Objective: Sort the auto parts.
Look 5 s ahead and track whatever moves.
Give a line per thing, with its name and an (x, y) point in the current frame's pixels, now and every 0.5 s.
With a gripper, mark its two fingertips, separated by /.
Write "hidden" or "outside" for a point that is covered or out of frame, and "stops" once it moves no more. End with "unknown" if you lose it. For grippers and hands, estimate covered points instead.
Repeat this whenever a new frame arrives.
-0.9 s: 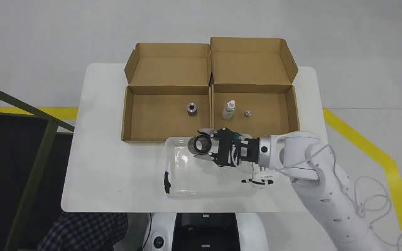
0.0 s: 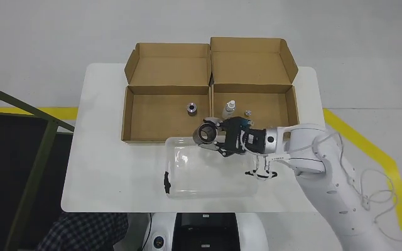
dark metal cylindrical sleeve: (205, 134) (196, 123) (192, 116) (194, 118) stops
robot's right gripper: (199, 145)/(203, 123) (186, 133)/(191, 114) (186, 124)/(192, 107) (189, 125)/(195, 110) (189, 125)/(195, 110) (188, 127)/(195, 110) (183, 128)/(191, 107) (190, 131)/(200, 100) (226, 128)/(248, 88) (263, 129)/(295, 97) (287, 142)/(322, 116)

